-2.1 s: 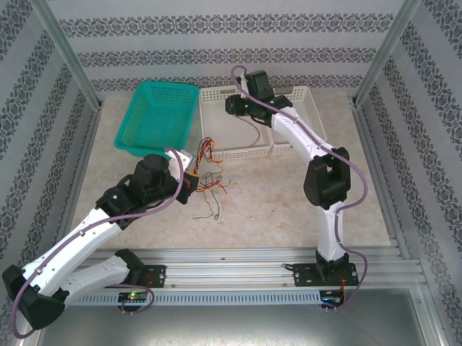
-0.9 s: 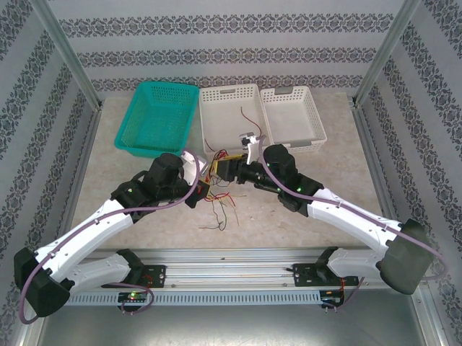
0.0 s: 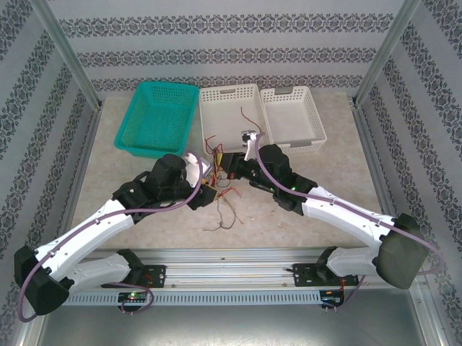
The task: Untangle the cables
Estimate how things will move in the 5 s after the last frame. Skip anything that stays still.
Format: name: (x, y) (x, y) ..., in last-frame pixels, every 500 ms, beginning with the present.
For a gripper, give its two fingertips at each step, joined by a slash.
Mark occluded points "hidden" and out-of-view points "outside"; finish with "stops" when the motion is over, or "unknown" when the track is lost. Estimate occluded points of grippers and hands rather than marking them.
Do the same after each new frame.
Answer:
tangled cable bundle: (220, 190) (215, 189) (212, 190) (209, 195) (211, 195) (210, 193) (209, 193) (209, 193) (209, 194) (209, 196) (206, 192)
red cable: (217, 172) (212, 171) (208, 173) (206, 178) (207, 177) (208, 174) (207, 173) (207, 174) (207, 175) (207, 176) (211, 174)
yellow cable: (220, 187) (214, 186) (209, 187) (202, 192) (204, 192) (204, 189) (203, 189) (203, 189) (203, 190) (203, 192) (201, 188)
black cable: (219, 195) (219, 196) (218, 197) (216, 203) (217, 203) (216, 200) (214, 200) (214, 201) (214, 202) (214, 204) (211, 198)
robot's left gripper: (210, 184)/(217, 191) (200, 174)/(215, 187) (192, 168)/(207, 178) (191, 169)/(201, 174) (187, 166)/(205, 174) (188, 170)/(203, 168) (191, 178)/(200, 170) (195, 173)/(201, 166) (193, 170)/(197, 164) (198, 171)/(200, 166) (201, 170)/(202, 169)
robot's right gripper: (218, 153)/(218, 153) (211, 155)/(211, 155) (205, 161)/(205, 161) (200, 169)/(200, 169) (203, 167)/(203, 167) (207, 163)/(207, 163) (209, 164)/(209, 164) (207, 164)/(207, 164) (206, 166)/(206, 166) (204, 168)/(204, 168) (203, 168)/(203, 168)

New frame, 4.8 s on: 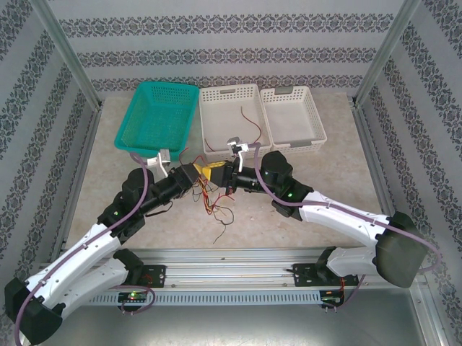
tangled cable bundle: (209, 197) (202, 184) (194, 181) (183, 185) (173, 189) (173, 189) (173, 189) (173, 190) (173, 190) (180, 188) (188, 186)
red cable: (207, 177) (217, 168) (230, 158) (246, 148) (262, 138) (241, 110) (236, 121) (235, 126) (239, 123) (241, 120) (241, 120)
yellow cable: (203, 192) (198, 181) (190, 180) (178, 185) (167, 190) (166, 190) (167, 191) (167, 191) (167, 191) (174, 189) (183, 187)
black cable: (214, 205) (207, 188) (198, 183) (187, 186) (177, 189) (176, 190) (176, 190) (176, 190) (176, 190) (182, 189) (191, 187)
robot's left gripper: (200, 171)/(203, 168) (197, 172)/(197, 172) (171, 173)/(171, 173) (153, 171)/(153, 171) (158, 177)/(158, 177) (159, 178)/(159, 178) (159, 178)/(159, 178) (160, 178)/(160, 178) (160, 178)/(160, 178) (166, 176)/(166, 176) (190, 179)/(190, 179)
robot's right gripper: (202, 168)/(202, 168) (210, 167)/(210, 167) (273, 150)/(273, 150) (312, 150)/(312, 150) (280, 125)/(280, 125) (247, 84)/(247, 84) (234, 105)/(234, 105) (233, 114)/(237, 114) (232, 101)/(243, 101) (199, 155)/(207, 149) (184, 193)/(190, 185)

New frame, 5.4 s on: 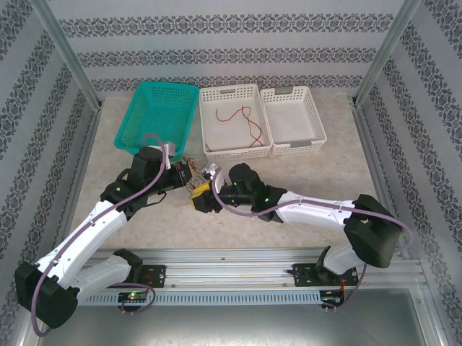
tangled cable bundle: (195, 184) (196, 184) (198, 184) (200, 185) (201, 182) (201, 183) (201, 184) (217, 182) (238, 179) (264, 183) (268, 184)
yellow cable: (190, 185) (191, 185) (193, 185) (196, 186) (196, 184) (195, 185) (195, 186) (198, 186) (201, 185) (154, 148) (142, 133)
black cable: (198, 185) (199, 185) (201, 185) (202, 185) (203, 182) (203, 183) (203, 184) (224, 181) (250, 177) (282, 182) (286, 183)
robot's left gripper: (192, 170)/(192, 170) (192, 170)/(192, 170) (196, 172)/(196, 172) (187, 173)/(201, 170) (185, 188)/(197, 182) (185, 178)/(192, 170) (194, 174)/(197, 170) (192, 178)/(192, 178) (174, 178)/(175, 178) (148, 137)/(148, 137) (129, 99)/(129, 99)
robot's right gripper: (188, 198)/(193, 191) (193, 195)/(200, 186) (191, 191)/(196, 185) (196, 185)/(196, 185) (200, 181)/(200, 181) (199, 185)/(199, 185) (198, 186)/(198, 186) (205, 187)/(205, 187) (250, 170)/(250, 170) (282, 173)/(282, 173) (285, 173)/(285, 173)

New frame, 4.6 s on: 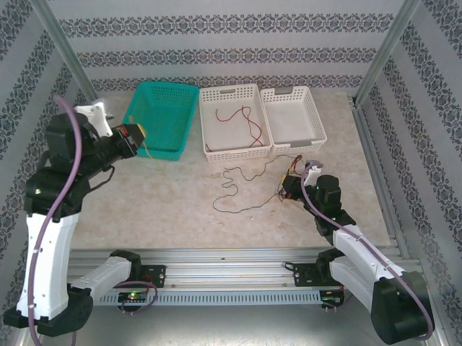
tangled cable bundle: (270, 184) (268, 184) (265, 184) (262, 185) (261, 186) (260, 186) (259, 187) (256, 186) (250, 181) (237, 183) (233, 182)
yellow cable: (142, 139) (142, 131) (143, 123) (154, 118) (161, 95) (158, 93) (153, 115) (160, 128) (161, 134) stops
black cable: (288, 183) (285, 183) (282, 183) (278, 184) (275, 185) (273, 185) (271, 186) (268, 184) (261, 180) (244, 183) (239, 183)
robot's left gripper: (142, 129)/(142, 129) (128, 92)/(128, 92) (130, 67)/(130, 67) (146, 79)/(146, 79) (143, 55)/(143, 55) (137, 41)/(137, 41) (149, 71)/(149, 71) (165, 107)/(167, 106) (160, 118)/(175, 110) (199, 160)/(211, 154) (229, 190)/(236, 191)
robot's right gripper: (284, 174)/(284, 174) (285, 173)/(285, 173) (280, 174)/(280, 174) (273, 177)/(273, 177) (270, 179)/(270, 179) (269, 179)/(269, 179) (267, 180)/(267, 180) (263, 181)/(263, 181) (258, 172)/(258, 172) (238, 180)/(238, 180) (232, 176)/(232, 176)

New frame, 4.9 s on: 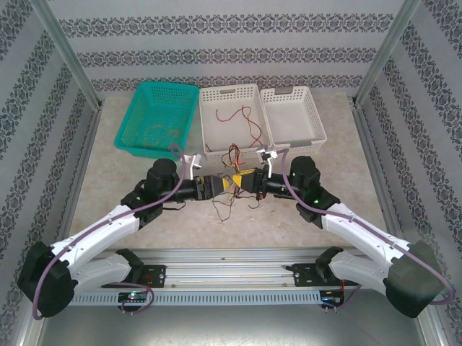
tangled cable bundle: (233, 181) (232, 185) (230, 189) (229, 194) (228, 198) (227, 200) (227, 199) (222, 196) (212, 191) (186, 187) (166, 188)
black cable: (240, 182) (238, 188) (237, 195) (236, 201) (235, 206) (235, 208) (235, 207) (255, 199) (277, 191) (300, 189) (312, 174)
robot's left gripper: (221, 185)/(229, 184) (238, 199)/(244, 203) (237, 200)/(240, 202) (236, 201)/(236, 201) (234, 201)/(234, 201) (234, 203)/(234, 203) (234, 203)/(234, 203) (225, 203)/(225, 203) (204, 191)/(204, 191) (175, 180)/(175, 180) (159, 179)/(159, 179)
robot's right gripper: (233, 176)/(233, 176) (230, 176)/(230, 176) (229, 178)/(229, 178) (230, 177)/(231, 176) (234, 180)/(236, 178) (232, 186)/(234, 185) (230, 191)/(230, 191) (255, 180)/(255, 180) (298, 179)/(298, 179) (323, 177)/(323, 177) (325, 166)/(325, 166)

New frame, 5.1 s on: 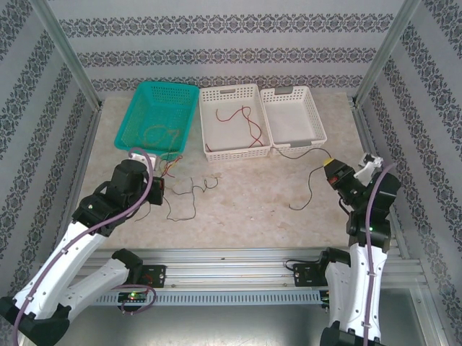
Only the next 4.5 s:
tangled cable bundle: (169, 189) (172, 190) (173, 190) (173, 190) (173, 190) (173, 190) (173, 190) (174, 191) (175, 191) (178, 192)
black cable: (309, 167) (318, 136) (309, 116) (305, 98) (295, 112) (290, 116) (286, 121) (284, 118) (281, 116) (280, 115)
robot's left gripper: (162, 180)/(162, 180) (168, 183)/(168, 183) (169, 183)/(169, 183) (170, 184)/(170, 184) (170, 184)/(170, 184) (170, 184)/(170, 184) (170, 184)/(170, 184) (171, 184)/(171, 184) stops
robot's right gripper: (326, 159)/(326, 159) (331, 114)/(331, 114) (318, 95)/(318, 95) (314, 74)/(314, 74) (304, 91)/(304, 91) (296, 112)/(296, 112) (291, 129)/(291, 129) (290, 127)/(291, 127) (287, 117)/(296, 121) (278, 114)/(288, 118)

